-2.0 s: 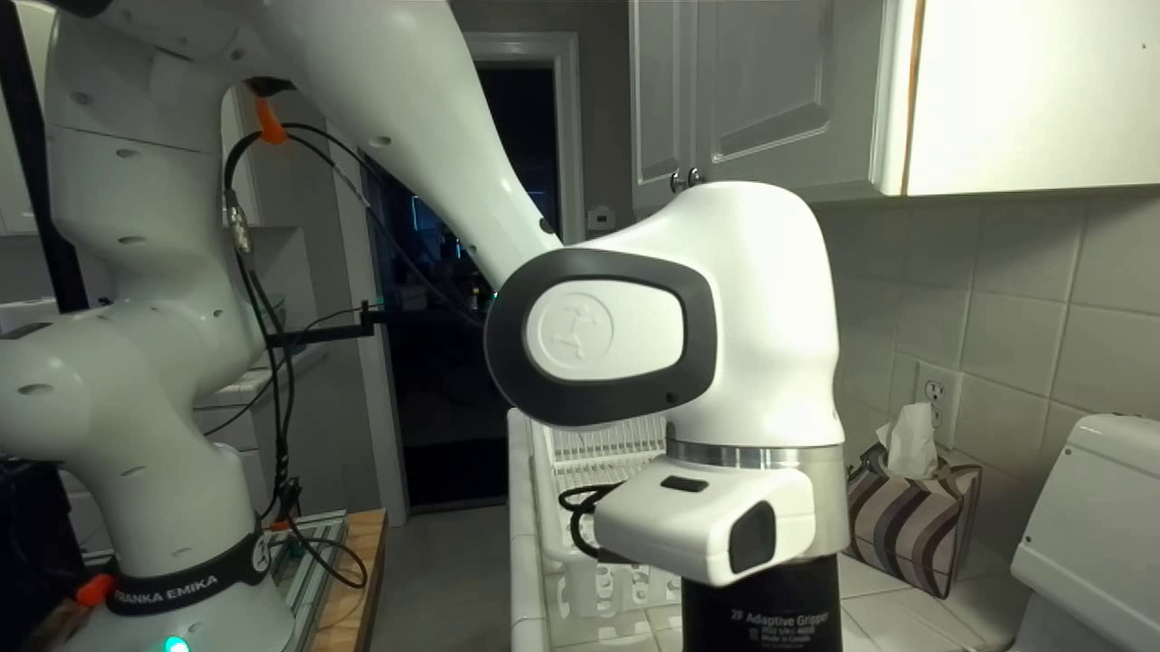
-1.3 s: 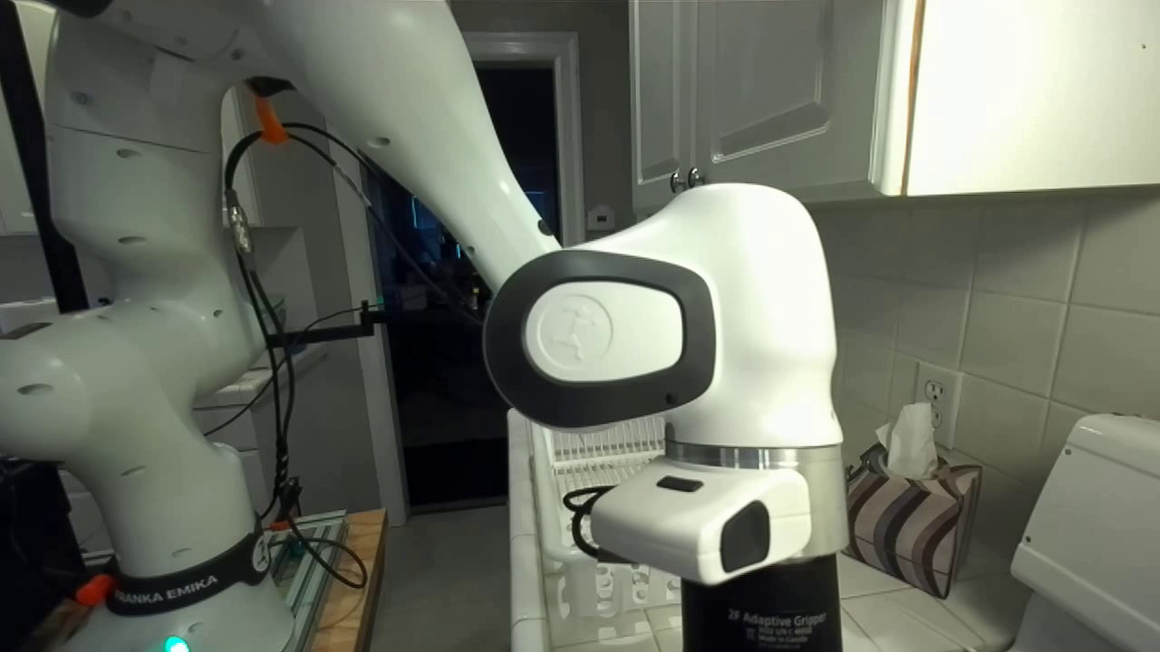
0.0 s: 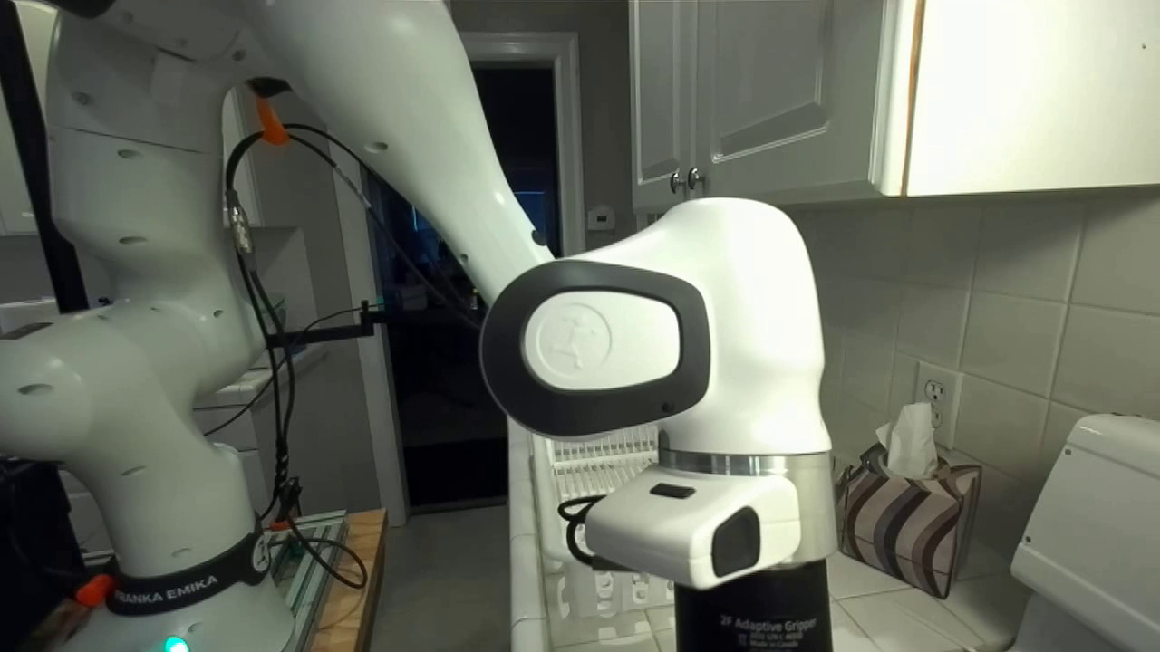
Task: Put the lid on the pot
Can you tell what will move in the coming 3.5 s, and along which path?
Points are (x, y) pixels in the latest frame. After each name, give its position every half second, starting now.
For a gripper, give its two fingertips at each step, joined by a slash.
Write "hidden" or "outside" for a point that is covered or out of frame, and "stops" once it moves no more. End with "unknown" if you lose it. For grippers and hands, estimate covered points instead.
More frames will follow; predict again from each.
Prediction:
gripper: outside outside outside outside outside outside outside/(806, 639) (680, 577)/(755, 529)

